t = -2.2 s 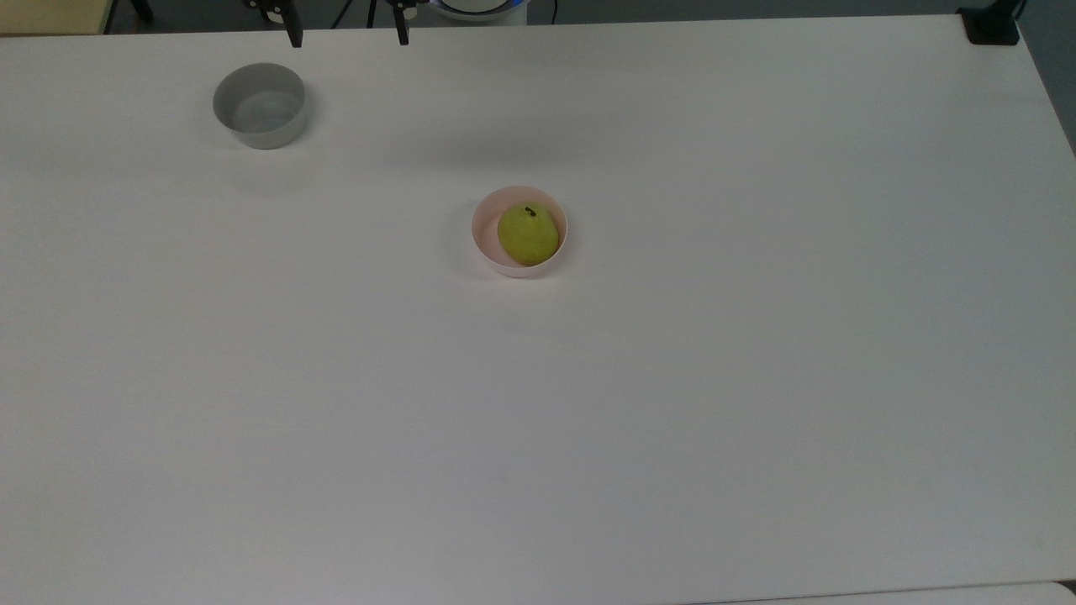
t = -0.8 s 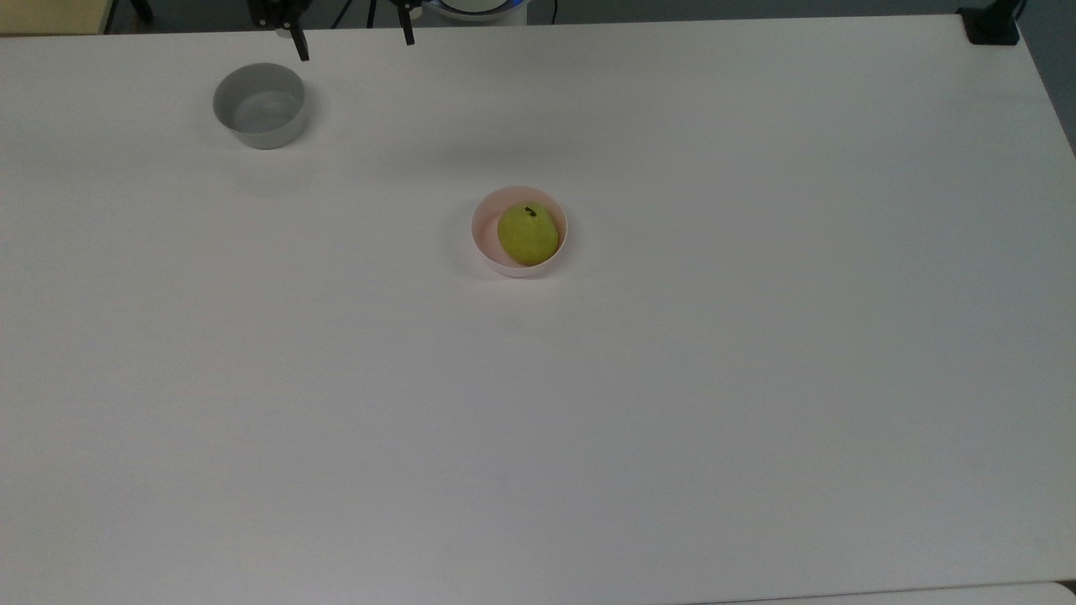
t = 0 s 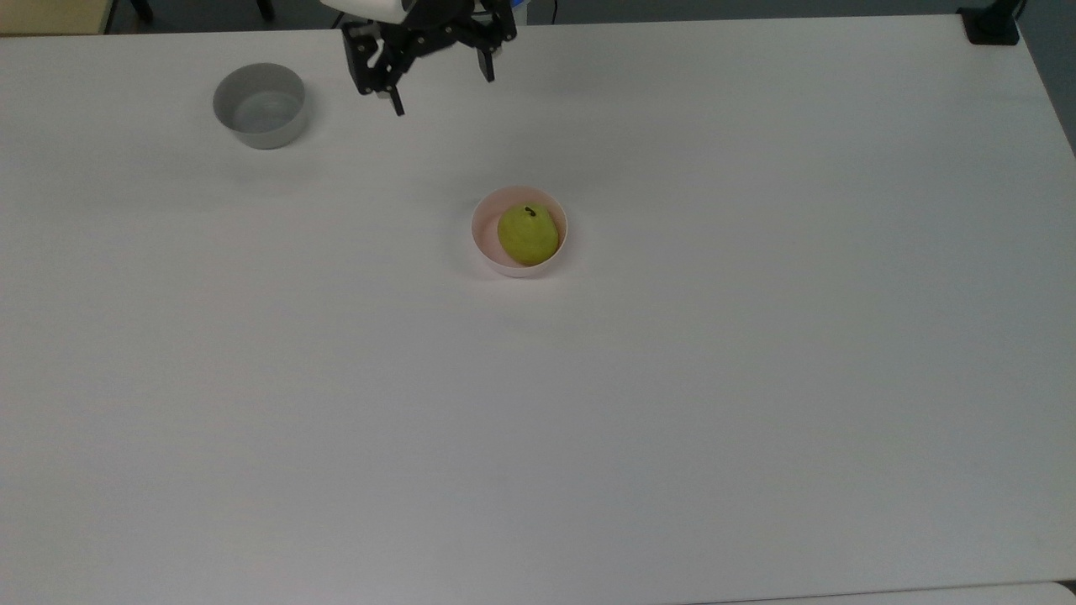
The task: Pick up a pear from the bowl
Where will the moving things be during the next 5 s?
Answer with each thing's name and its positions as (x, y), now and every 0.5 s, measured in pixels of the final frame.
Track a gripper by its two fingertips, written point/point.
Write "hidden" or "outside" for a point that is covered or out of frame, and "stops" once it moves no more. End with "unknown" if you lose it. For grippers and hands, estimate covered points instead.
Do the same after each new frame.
green pear: (528, 234) (528, 234) (528, 234) (528, 234) (531, 234) (530, 224) (507, 171) (461, 107) (411, 70) (318, 64) (227, 101)
gripper: (407, 116)/(493, 86) (467, 166)/(549, 143) (508, 218)/(584, 197) (514, 240)/(586, 221) (529, 250)/(571, 239) (527, 245)/(569, 234) (498, 186)/(546, 176) (438, 99)/(491, 92) (396, 70)/(451, 65) (288, 59)/(343, 49) (195, 99)/(248, 92)

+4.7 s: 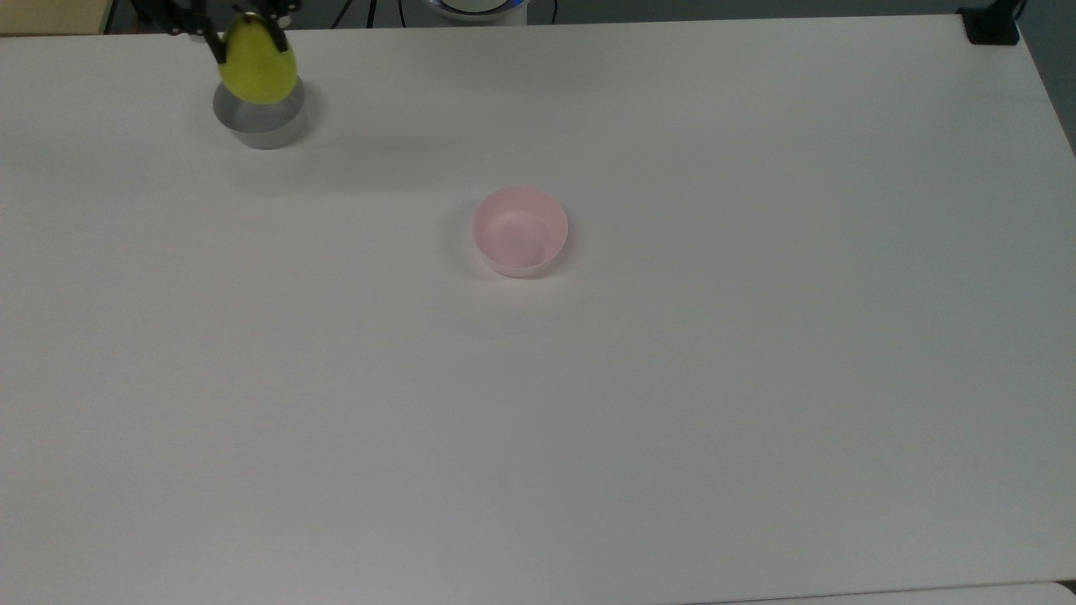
green pear: (257, 60) (207, 139) (226, 218) (251, 248) (269, 259) stops
gripper: (233, 62)/(287, 53) (179, 140)/(230, 136) (209, 221)/(255, 218) (234, 252)/(278, 249) (255, 266)/(298, 262) (239, 264)/(308, 258) (218, 216)/(298, 213) (215, 113)/(300, 120) (255, 8)/(345, 15) (298, 11)/(392, 13) (330, 39)/(426, 32)

